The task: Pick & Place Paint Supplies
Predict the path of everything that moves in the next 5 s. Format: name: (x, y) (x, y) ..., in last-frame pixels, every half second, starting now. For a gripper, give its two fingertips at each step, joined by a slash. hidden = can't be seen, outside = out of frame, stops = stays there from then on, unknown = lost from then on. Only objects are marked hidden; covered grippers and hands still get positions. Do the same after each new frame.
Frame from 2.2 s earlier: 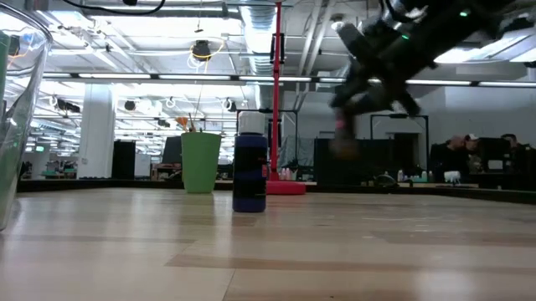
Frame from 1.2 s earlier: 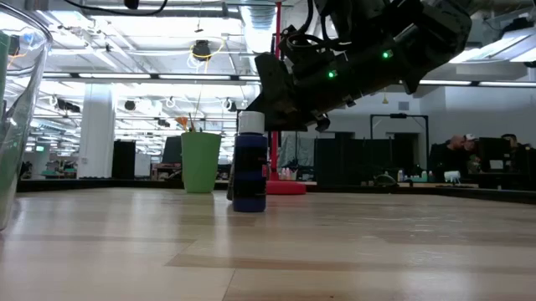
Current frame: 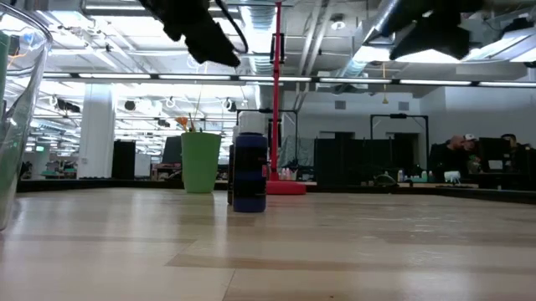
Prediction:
dark brown paint bottle: (240, 166) (240, 166) (240, 166) (240, 166) (236, 166) (234, 166) (234, 166) (234, 166) (236, 136) hidden hidden
robot's left gripper: (238, 63)/(232, 50) (252, 108)/(243, 100) (251, 126)/(243, 120) (255, 139)/(247, 136) (257, 131)/(254, 129) (259, 124)/(251, 119) (240, 145)/(231, 142) (246, 139)/(239, 135) (244, 135)/(241, 132) outside outside
robot's right gripper: (379, 39)/(386, 59) (404, 56)/(408, 72) (403, 65)/(407, 80) (402, 66)/(406, 80) (402, 66)/(406, 80) (402, 66)/(406, 80) (402, 66)/(406, 80) (399, 68)/(403, 81) stops

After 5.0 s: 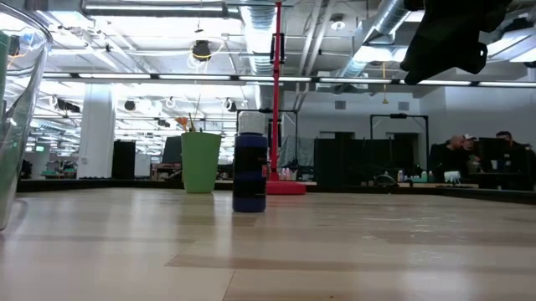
robot's right gripper: (401, 71)/(405, 83) (402, 72)/(406, 84) (400, 96)/(406, 106) (384, 86)/(390, 98) stops

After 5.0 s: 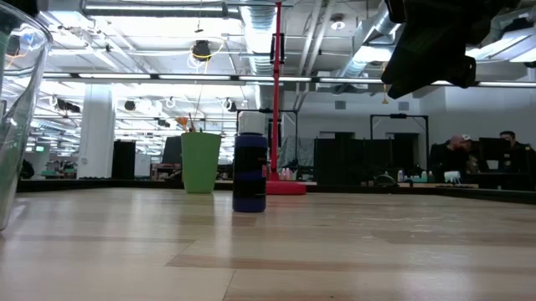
blue paint bottle: (250, 162) (250, 162) (250, 162) (252, 162) (260, 162) (260, 162) (252, 137) (230, 74) (212, 24) hidden hidden
robot's left gripper: outside outside (255, 35)/(228, 10) (270, 108)/(246, 99) (279, 98)/(262, 87) (272, 112)/(255, 103) (279, 119)/(263, 111) (274, 117)/(267, 112) outside outside outside

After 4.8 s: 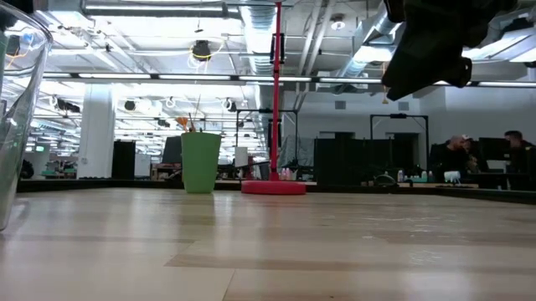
robot's right gripper: (382, 87)/(388, 99) (381, 88)/(386, 99) (381, 88)/(386, 99) (381, 88)/(386, 99) (381, 88)/(386, 99) (395, 79)/(398, 94) outside outside outside outside outside

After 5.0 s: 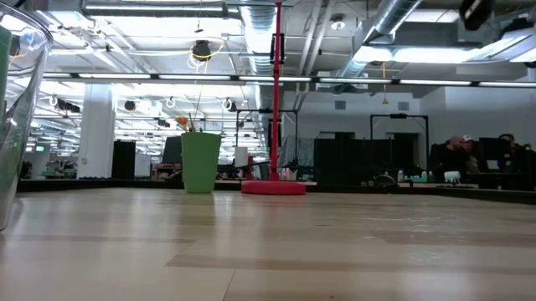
grey paint bottle with black tape: hidden hidden hidden hidden hidden hidden hidden hidden hidden (244, 135) (240, 153)
robot's right gripper: outside (452, 12)/(452, 12) (475, 75)/(475, 75) outside outside outside outside outside (389, 98)/(389, 106) (247, 108)/(253, 115) (245, 131)/(251, 136)

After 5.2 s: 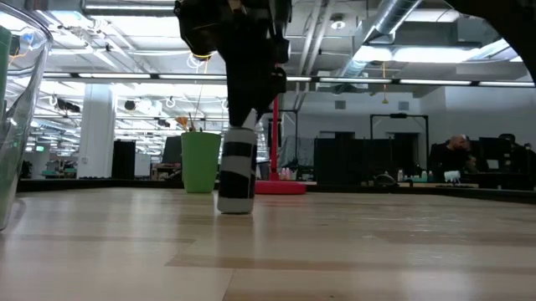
purple paint bottle: hidden hidden hidden hidden hidden hidden hidden hidden (359, 141) (348, 146) (336, 152)
robot's right gripper: (238, 129)/(245, 136) (263, 55)/(274, 78) outside outside outside outside outside outside (338, 113)/(342, 119) (309, 123)/(316, 127) (331, 130)/(336, 134)

